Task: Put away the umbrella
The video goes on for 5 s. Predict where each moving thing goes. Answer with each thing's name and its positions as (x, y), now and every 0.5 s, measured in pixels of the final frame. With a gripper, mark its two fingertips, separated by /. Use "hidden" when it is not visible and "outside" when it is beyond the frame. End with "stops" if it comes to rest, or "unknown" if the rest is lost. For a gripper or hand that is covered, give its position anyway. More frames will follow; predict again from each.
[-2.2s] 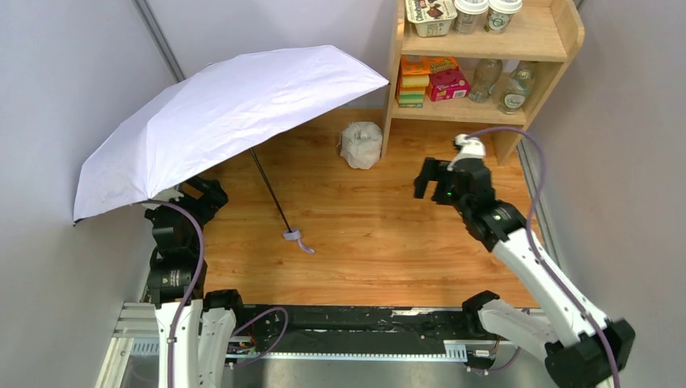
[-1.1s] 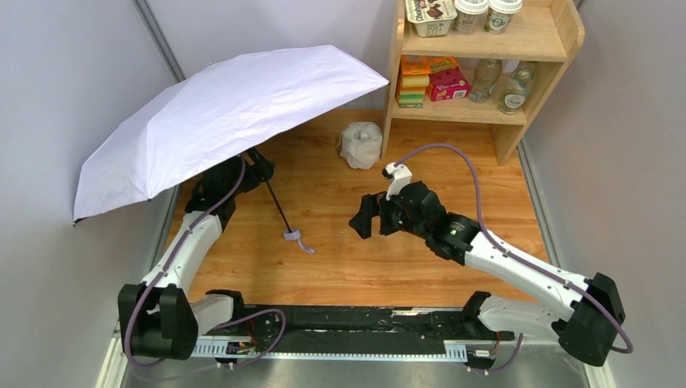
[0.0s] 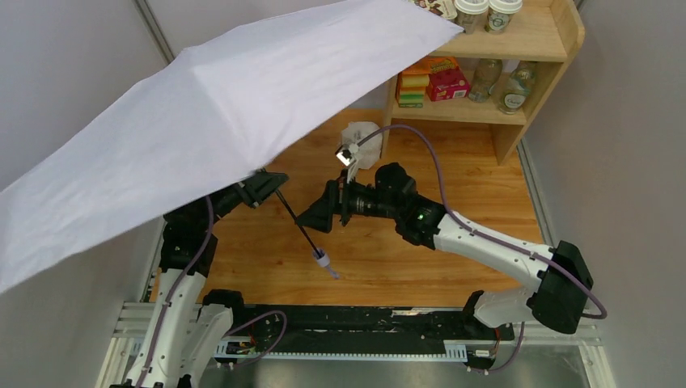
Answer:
lavender umbrella: (209, 126) (225, 124) (239, 106) (240, 103) (240, 102) (233, 104) (229, 104) (222, 110) (218, 119) (264, 76) (292, 61)
robot's left gripper: (285, 174)/(285, 174) (286, 180)/(287, 180) (244, 129)/(252, 119) (249, 94)/(255, 82) (247, 87)/(251, 79) (241, 86)/(244, 78) (256, 93)/(256, 92) (261, 119)/(261, 117) (249, 133)/(249, 131) (274, 158)/(278, 151) (293, 166)/(296, 164)
robot's right gripper: (296, 218)/(310, 206) (284, 243)/(284, 242) (296, 245)/(296, 244) (296, 246)/(296, 245) (295, 248)/(295, 248) (292, 253)/(292, 252) (294, 239)/(294, 239) (295, 252)/(295, 251) (283, 248)/(284, 248) (286, 213)/(287, 212) (308, 180)/(308, 179)

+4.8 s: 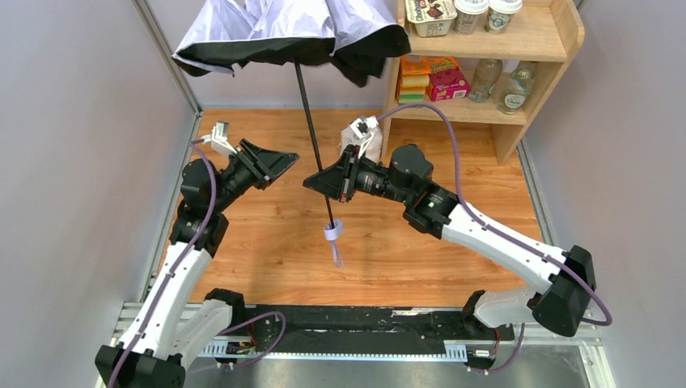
lavender umbrella: (293, 48) (292, 83) (250, 132) (247, 137) (246, 141) (244, 146) (253, 130) (263, 135) (306, 177) (320, 208) (322, 219)
robot's left gripper: (292, 158)/(296, 154) (247, 180)/(256, 192) (225, 97)/(242, 95) (192, 137)/(210, 130) (189, 141)/(209, 128) (212, 121)/(232, 108) (242, 94)/(242, 94) (263, 97)/(263, 97) (303, 178)/(303, 178) (302, 187)/(302, 187) (308, 196)/(308, 196)
robot's right gripper: (305, 180)/(305, 179) (331, 195)/(332, 194) (336, 210)/(337, 209) (340, 209)/(341, 207) (339, 211)/(339, 210) (341, 216)/(341, 215) (343, 215)/(344, 213) (344, 212)/(364, 194) (366, 200)/(392, 183) (342, 197)/(364, 178) (323, 196)/(342, 178)

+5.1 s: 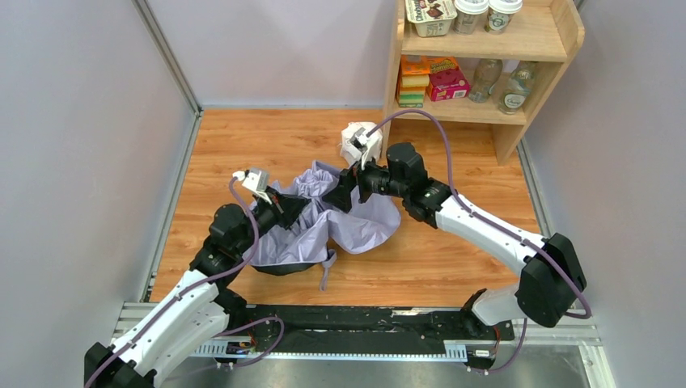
lavender umbrella: (322, 220) (320, 224) (314, 230) (321, 222) (327, 213) (330, 212) (332, 212) (334, 211) (336, 213) (340, 212) (343, 213)
robot's left gripper: (309, 197)/(309, 197) (314, 204)/(314, 204) (287, 172)/(304, 179) (282, 211)/(299, 217) (328, 190)/(328, 190) (271, 196)/(280, 200) (308, 198)/(308, 198) (298, 190)/(314, 194) (278, 202)/(294, 209) (293, 207)/(308, 215) (309, 204)/(324, 210)
robot's right gripper: (322, 197)/(340, 178) (310, 215)/(315, 195) (318, 209)/(318, 209) (328, 198)/(328, 198) (330, 194)/(331, 193) (339, 189)/(339, 189) stops

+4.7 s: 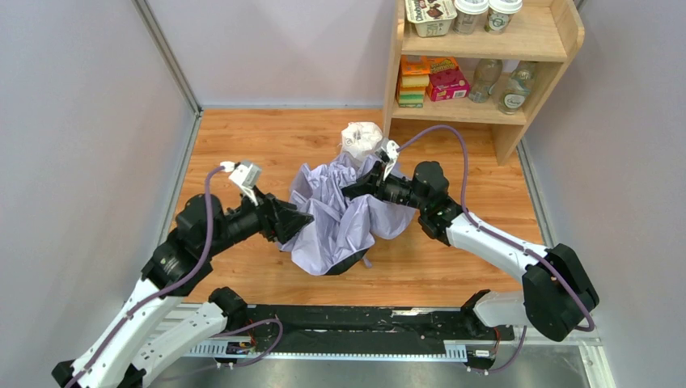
lavender umbrella: (345, 211) (340, 214) (334, 220) (330, 225) (328, 224) (326, 220) (320, 215) (318, 217) (323, 224) (318, 224) (313, 222)
robot's left gripper: (299, 206)/(314, 215) (314, 207)/(314, 207) (308, 187)/(324, 200) (297, 193)/(314, 203) (316, 185)/(332, 195) (327, 188)/(330, 189) (312, 193)/(315, 194) (311, 193)/(314, 195) (329, 205)/(331, 210) (335, 206)/(336, 211) (332, 200)/(333, 206)
robot's right gripper: (340, 189)/(340, 189) (338, 195)/(338, 195) (333, 202)/(333, 202) (332, 199)/(332, 199) (324, 207)/(324, 206) (321, 208)/(321, 208) (339, 205)/(356, 182) (346, 238)/(354, 209) (327, 230)/(329, 202) (320, 236)/(315, 209) (311, 232)/(306, 222)

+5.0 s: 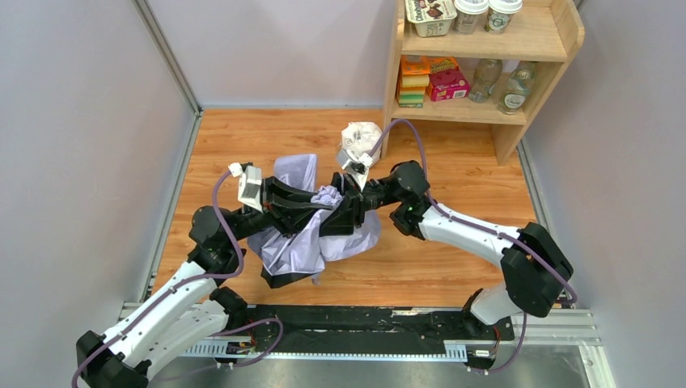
lavender umbrella: (312, 222) (344, 211) (369, 199) (383, 190) (382, 197) (374, 207) (368, 212) (362, 212) (361, 206) (374, 201) (383, 197)
robot's left gripper: (332, 200)/(333, 206) (320, 184)/(328, 202) (275, 191)/(292, 191) (328, 203)/(336, 196) (302, 190)/(302, 190) (273, 193)/(287, 201) (316, 194)/(329, 199) (354, 197)/(354, 197) (312, 171)/(330, 177) (269, 209)/(291, 201) (288, 207)/(301, 199)
robot's right gripper: (311, 232)/(306, 221) (331, 233)/(329, 224) (365, 186)/(371, 179) (366, 188)/(373, 181) (366, 194)/(372, 187) (363, 212)/(368, 203) (356, 220)/(360, 211) (347, 223)/(349, 214) (352, 211)/(355, 202) (366, 200)/(372, 192) (364, 202)/(370, 194)

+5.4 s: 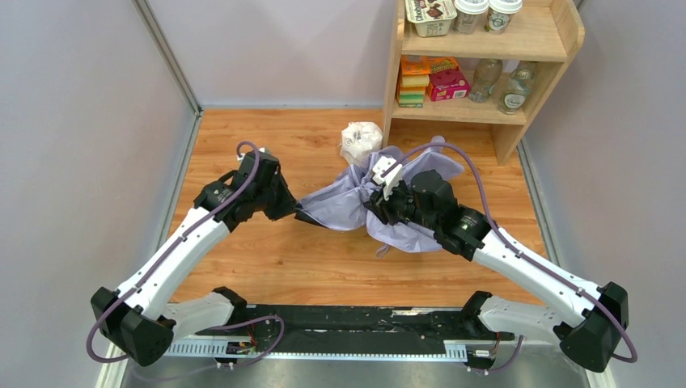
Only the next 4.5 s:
lavender umbrella: (384, 197) (388, 206) (388, 217) (395, 218) (403, 201) (405, 192) (404, 190) (400, 189) (402, 188) (400, 195)
robot's left gripper: (301, 206)/(301, 206) (315, 208)/(315, 208) (309, 217)/(309, 217) (281, 190)/(291, 197) (295, 200)/(308, 196) (299, 193)/(315, 185) (303, 193)/(311, 189) (304, 195)/(315, 189) (309, 201)/(311, 200) (329, 182)/(329, 182)
robot's right gripper: (366, 203)/(372, 195) (372, 218)/(377, 209) (386, 228)/(390, 219) (396, 226)/(401, 217) (388, 205)/(395, 197) (386, 199)/(393, 191) (382, 197)/(390, 189) (378, 200)/(385, 192) (378, 196)/(385, 187) (377, 193)/(385, 186)

